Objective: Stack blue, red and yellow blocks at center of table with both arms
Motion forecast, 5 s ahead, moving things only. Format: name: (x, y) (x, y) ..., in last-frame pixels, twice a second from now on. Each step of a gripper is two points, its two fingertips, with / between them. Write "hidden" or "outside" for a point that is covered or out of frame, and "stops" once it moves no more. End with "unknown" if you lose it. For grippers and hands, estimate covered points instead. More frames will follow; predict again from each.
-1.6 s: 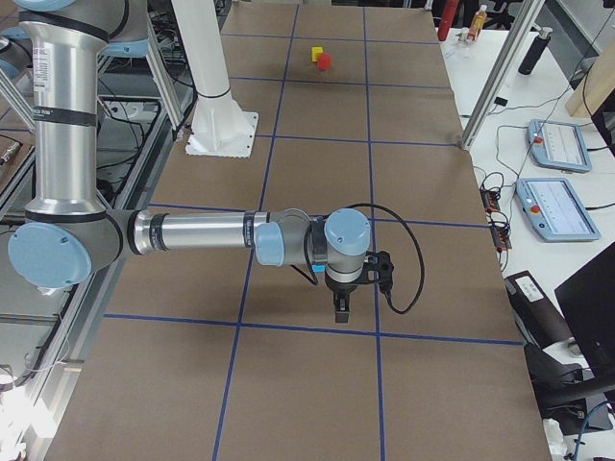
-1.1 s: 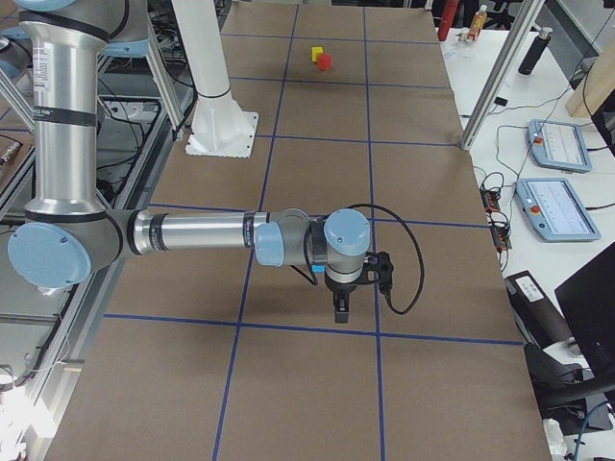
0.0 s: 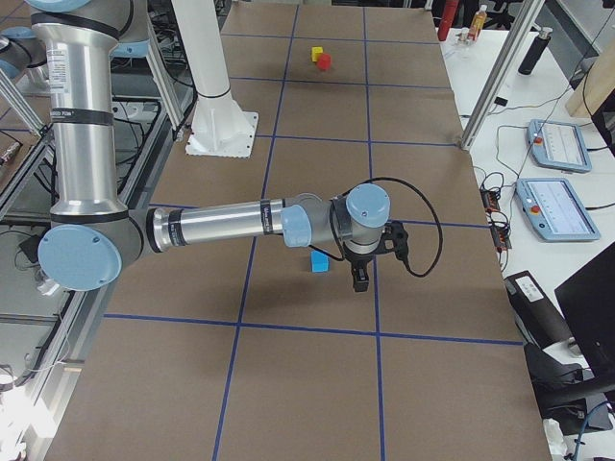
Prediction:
blue block: (319, 262) (319, 262) (319, 262) (319, 262) (319, 262) (320, 260) (323, 251) (339, 194) (355, 136) (346, 133) (344, 133)
robot's right gripper: (352, 254)/(357, 285) (339, 242)/(345, 269) (330, 241)/(333, 266) (325, 246)/(327, 271) (321, 248)/(324, 272) (319, 251)/(322, 274) (325, 245)/(326, 259) (351, 178)/(353, 189) (354, 133)/(357, 142) (347, 130)/(348, 138) (344, 128)/(343, 136)

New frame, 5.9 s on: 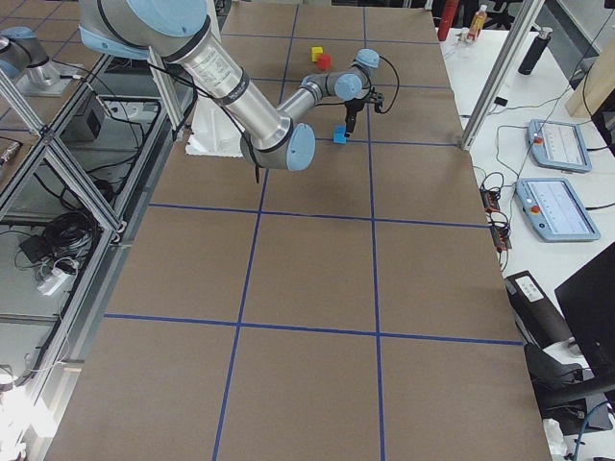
robot's left gripper: outside outside (340, 14)/(347, 23) (319, 39)/(330, 47) (309, 50)/(321, 57) (310, 57)/(321, 64) (309, 57)/(320, 64) (310, 56)/(321, 64) (316, 53)/(327, 60) stops
robot's right gripper: (347, 122)/(346, 137) (358, 122)/(358, 138) (366, 149)/(370, 167) (367, 163)/(374, 181) (367, 167)/(373, 185) stops

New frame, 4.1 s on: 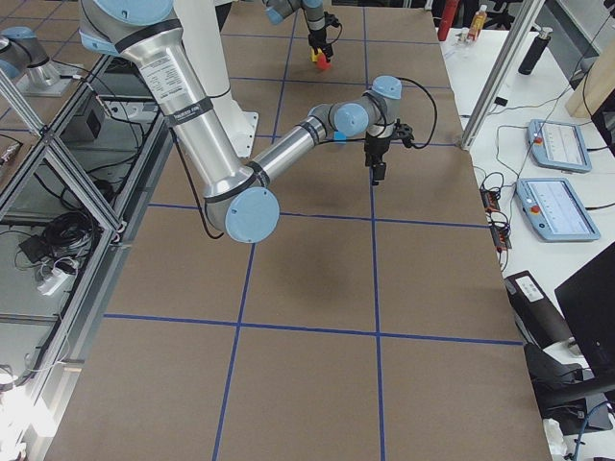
red block: (324, 61) (324, 61) (323, 61) (323, 61) (323, 61) (324, 60) (327, 68) (333, 81) (338, 94) (340, 104) (341, 113)
robot's left gripper: (317, 53)/(328, 60) (318, 55)/(329, 62) (318, 55)/(329, 63) (318, 55)/(329, 62) (319, 55)/(330, 62) (321, 57)/(328, 62) (324, 47)/(330, 52) (334, 53)/(337, 60) (339, 86)/(340, 94) (344, 99)/(343, 108) (345, 111)/(343, 119)
robot's right gripper: (368, 167)/(374, 185) (368, 168)/(375, 186) (368, 168)/(375, 186) (368, 169)/(375, 186) (367, 169)/(374, 186) (367, 169)/(374, 186) (366, 171)/(373, 189) (366, 179)/(373, 198) (375, 215)/(383, 238) (365, 255)/(372, 283) (354, 269)/(358, 300)

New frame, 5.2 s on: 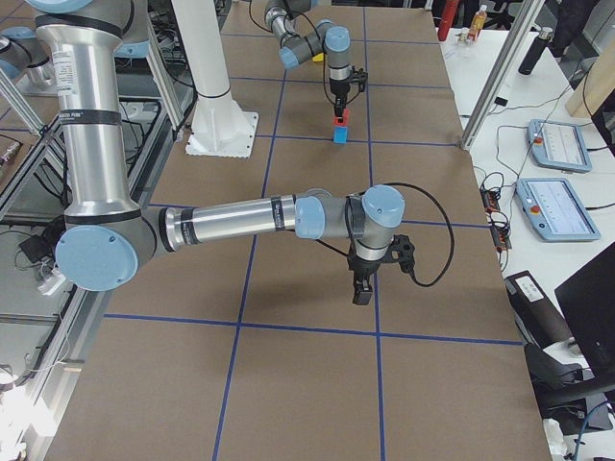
robot's left gripper: (344, 113)/(342, 121) (341, 117)/(340, 125) (342, 117)/(341, 125) (343, 119)/(342, 127) (344, 120)/(343, 128) (344, 115)/(342, 128) (350, 85)/(348, 98) (342, 42)/(338, 55) (325, 27)/(324, 39) (321, 31)/(324, 42) (319, 34)/(324, 44)

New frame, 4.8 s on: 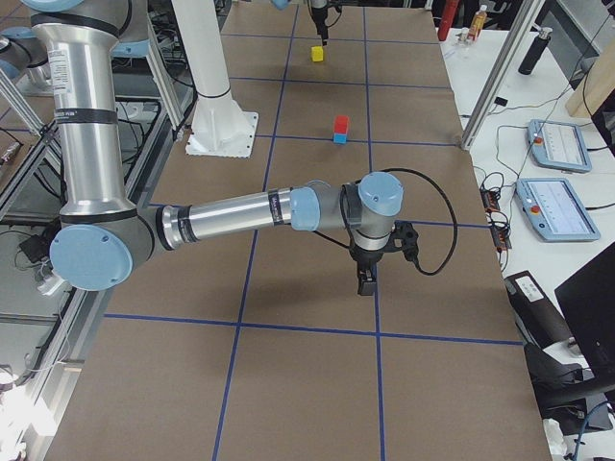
yellow block: (317, 54) (317, 54) (317, 54) (317, 54) (317, 54) (317, 54) (323, 52) (330, 50) (337, 54) (343, 76) (344, 89)
robot's left gripper: (320, 33)/(324, 43) (319, 34)/(324, 45) (317, 38)/(321, 48) (315, 41)/(318, 52) (315, 44)/(318, 55) (315, 46)/(319, 57) (314, 50)/(316, 56) (323, 37)/(323, 43) (338, 51)/(337, 57) (346, 74)/(345, 82) (353, 98)/(351, 105)
robot's right gripper: (357, 260)/(362, 292) (357, 261)/(362, 292) (357, 261)/(361, 292) (357, 262)/(361, 293) (356, 262)/(361, 293) (355, 263)/(360, 294) (355, 263)/(360, 294) (353, 266)/(357, 298) (348, 272)/(351, 304) (334, 286)/(335, 320) (331, 288)/(332, 321)

